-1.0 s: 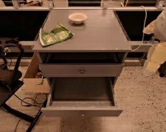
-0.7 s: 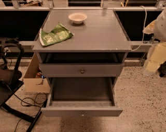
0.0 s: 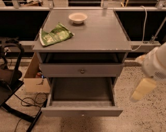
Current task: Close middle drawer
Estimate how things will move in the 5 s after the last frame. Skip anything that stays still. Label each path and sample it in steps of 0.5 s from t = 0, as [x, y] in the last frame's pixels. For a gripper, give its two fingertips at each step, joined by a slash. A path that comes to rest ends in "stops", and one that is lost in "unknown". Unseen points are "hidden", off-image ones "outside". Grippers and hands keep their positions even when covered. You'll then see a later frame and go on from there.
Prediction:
robot gripper: [133, 100]/[136, 60] [128, 107]/[133, 70] [124, 115]/[130, 79] [117, 121]/[124, 90] [107, 125]/[113, 101] [99, 127]/[104, 112] [99, 125]/[101, 118] [99, 124]/[100, 121] [98, 126]/[99, 123] [95, 125]/[96, 122] [94, 122]/[95, 120]

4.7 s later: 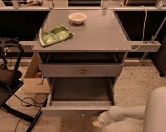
gray drawer with round knob: [82, 96] [82, 93] [82, 90] [82, 86] [82, 82] [82, 80] stops
robot gripper: [94, 124]/[95, 122] [94, 121]/[95, 119] [95, 115]/[95, 113] [95, 107]/[96, 105] [95, 96]/[96, 94] [97, 89]/[98, 87] [98, 87]/[98, 85] [98, 88]/[99, 86] [99, 89]/[100, 88] [106, 92]/[107, 90] [119, 96]/[121, 92]

